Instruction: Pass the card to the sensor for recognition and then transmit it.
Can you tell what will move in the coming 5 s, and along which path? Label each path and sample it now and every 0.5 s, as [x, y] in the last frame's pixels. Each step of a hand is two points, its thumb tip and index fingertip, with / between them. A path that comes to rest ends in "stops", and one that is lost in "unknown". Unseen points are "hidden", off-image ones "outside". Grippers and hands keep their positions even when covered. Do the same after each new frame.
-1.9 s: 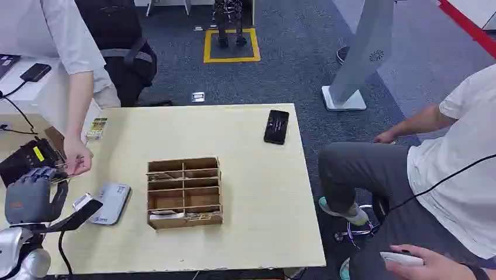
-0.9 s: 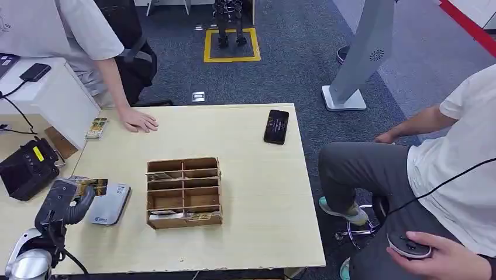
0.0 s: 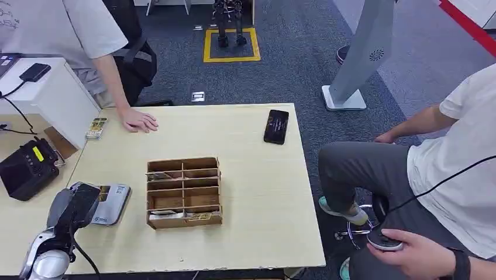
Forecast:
yellow printed card: [92, 193] [95, 195] [95, 199] [97, 200] [99, 202] [75, 178] [29, 126] [30, 107] [58, 111] [88, 121] [93, 127]
gray card reader: [109, 203] [109, 203] [110, 203] [112, 204] [116, 203] [125, 201] [132, 200] stops
round white controller: [385, 240] [374, 245] [370, 244] [370, 247] [394, 237] [403, 205] [372, 175] [365, 179] [373, 190] [387, 198] [440, 172]
left robot hand: [94, 193]/[87, 186] [96, 195]/[88, 187] [101, 200]/[94, 193] [102, 201]/[97, 193] [105, 202]/[100, 194] [82, 177]/[74, 172] [33, 127]/[21, 126] [25, 113]/[14, 103] [48, 120]/[36, 93] [64, 128]/[45, 85] [68, 138]/[37, 93]
human hand on the left: [133, 131]/[147, 131] [133, 131]/[147, 131] [133, 131]/[147, 132] [133, 131]/[147, 132] [133, 131]/[148, 132] [135, 130]/[150, 132] [99, 115]/[115, 124] [47, 96]/[64, 111] [69, 104]/[80, 112] [91, 114]/[99, 115] [94, 118]/[101, 123]
human hand with watch on the right: [382, 231]/[367, 245] [371, 239]/[360, 254] [367, 240]/[356, 254] [367, 243]/[356, 256] [394, 227]/[375, 241] [402, 195]/[381, 204] [371, 170]/[356, 171] [368, 174]/[350, 175] [376, 186]/[357, 186] [391, 194]/[369, 193] [439, 167]/[420, 165]

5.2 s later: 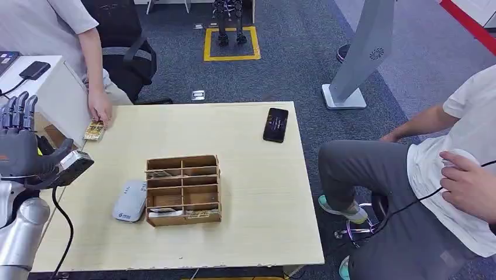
round white controller: [460, 162] [454, 148] [424, 142] [405, 158] [389, 173] [386, 182] [396, 172] [399, 171] [402, 169] stops
left robot hand: [70, 142]/[34, 97] [140, 218]/[142, 170] [167, 217]/[181, 171] [171, 203]/[185, 158] [173, 191]/[185, 146] [160, 184]/[166, 140] [150, 183]/[153, 138] [149, 184]/[155, 140] [148, 184]/[157, 143] stops
human hand on the left: [95, 120]/[102, 126] [95, 121]/[105, 125] [93, 121]/[103, 126] [89, 131]/[102, 129] [86, 140]/[101, 131] [86, 138]/[101, 130] [88, 138]/[102, 130] stops
human hand with watch on the right: [458, 156]/[440, 154] [451, 142]/[434, 141] [424, 138]/[405, 138] [409, 155]/[386, 156] [397, 170]/[370, 173] [396, 177]/[366, 181] [405, 167]/[375, 171] [408, 166]/[378, 169] [411, 164]/[382, 168] [413, 165]/[384, 168] [413, 166]/[385, 171]

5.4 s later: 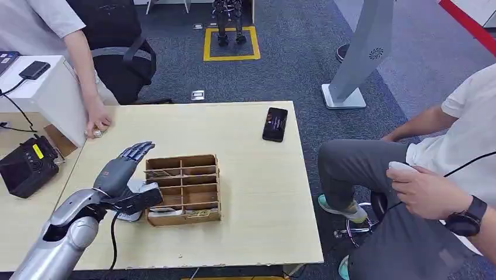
wooden compartment organizer: [184, 190] [183, 196] [182, 201] [182, 202] [182, 201] [181, 200] [185, 196] stops
yellow printed card: [160, 173] [156, 178] [153, 182] [152, 183] [152, 184] [151, 184] [161, 173] [160, 177] [157, 183] stops
yellow printed card: [162, 210] [163, 218] [164, 225] [164, 227] [164, 226] [164, 225] [162, 215] stops
round white controller: [404, 172] [404, 172] [404, 172] [430, 159] hidden hidden [490, 147] [486, 161] [487, 170] [481, 174] [477, 174]
left robot hand: [147, 185]/[154, 145] [146, 178]/[151, 157] [144, 171]/[149, 168] [143, 170]/[149, 171] [127, 150]/[135, 152] [106, 125]/[117, 128] [89, 109]/[102, 111] [120, 168]/[126, 118] [114, 208]/[132, 160] [115, 230]/[139, 185] [111, 254]/[140, 210]
human hand on the left: [89, 136]/[102, 130] [92, 137]/[104, 129] [95, 138]/[105, 129] [102, 131]/[112, 126] [133, 148]/[143, 146] [169, 171]/[180, 172] [172, 167]/[183, 166] [167, 177]/[176, 180] [173, 188]/[182, 189] [169, 145]/[174, 149] [144, 117]/[167, 123]
human hand with watch on the right: [414, 167]/[387, 172] [414, 167]/[387, 173] [414, 168]/[387, 173] [433, 159]/[410, 158] outside outside [490, 139]/[472, 138] [486, 155]/[467, 154] [487, 165]/[468, 163] [481, 169]/[462, 168] [476, 169]/[456, 169]

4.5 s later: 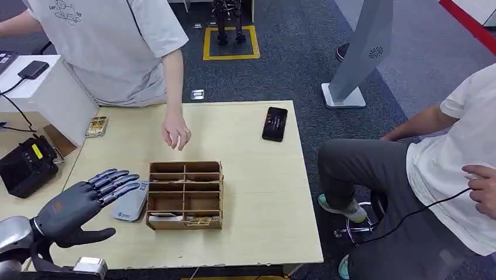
round white controller: [481, 174] [477, 174] [458, 169] [451, 171] [444, 172] [437, 174] [435, 176] stops
left robot hand: [115, 230]/[139, 185] [111, 254]/[140, 210] [116, 258]/[150, 216] [129, 253]/[159, 212] [142, 248]/[169, 208] [154, 244]/[178, 204] [160, 237]/[181, 197] [161, 237]/[182, 196] [159, 235]/[179, 194] stops
human hand on the left: [169, 145]/[174, 149] [144, 117]/[167, 123] [156, 121]/[181, 125] [154, 122]/[181, 126] stops
human hand with watch on the right: [481, 169]/[462, 168] [476, 169]/[456, 169] [459, 163]/[440, 163] [452, 165]/[433, 165] [444, 167]/[425, 167] [437, 169]/[418, 169] [435, 171]/[416, 171] [434, 173]/[415, 173] stops

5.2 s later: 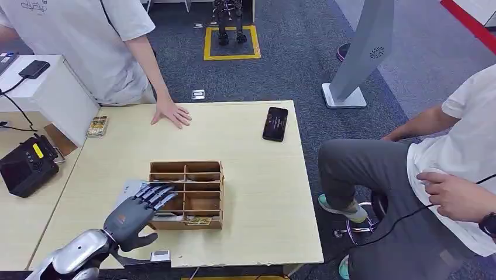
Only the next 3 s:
wooden compartment organizer: [185, 196] [185, 196] [183, 198] [177, 203] [177, 200] [176, 196] [176, 195]
yellow printed card: [162, 215] [162, 215] [160, 217] [157, 224] [112, 161] [67, 98] [46, 69]
round white controller: [436, 179] [439, 178] [443, 178] [449, 175] [462, 164] [476, 154] [459, 164]
left robot hand: [157, 235]/[176, 194] [156, 237]/[176, 196] [157, 228]/[167, 208] [157, 224]/[161, 217] [111, 162]/[116, 154] [66, 99]/[71, 92] [42, 70]/[47, 60]
human hand on the left: [151, 123]/[181, 128] [151, 124]/[181, 128] [151, 124]/[181, 128] [151, 124]/[181, 128] [148, 119]/[167, 126] [145, 115]/[154, 125] [94, 87]/[90, 95]
human hand with watch on the right: [436, 176]/[417, 176] [439, 176]/[421, 177] [443, 175]/[424, 176] [449, 169]/[429, 170] [465, 160]/[445, 162] [480, 151]/[460, 155] [469, 159]/[442, 167]

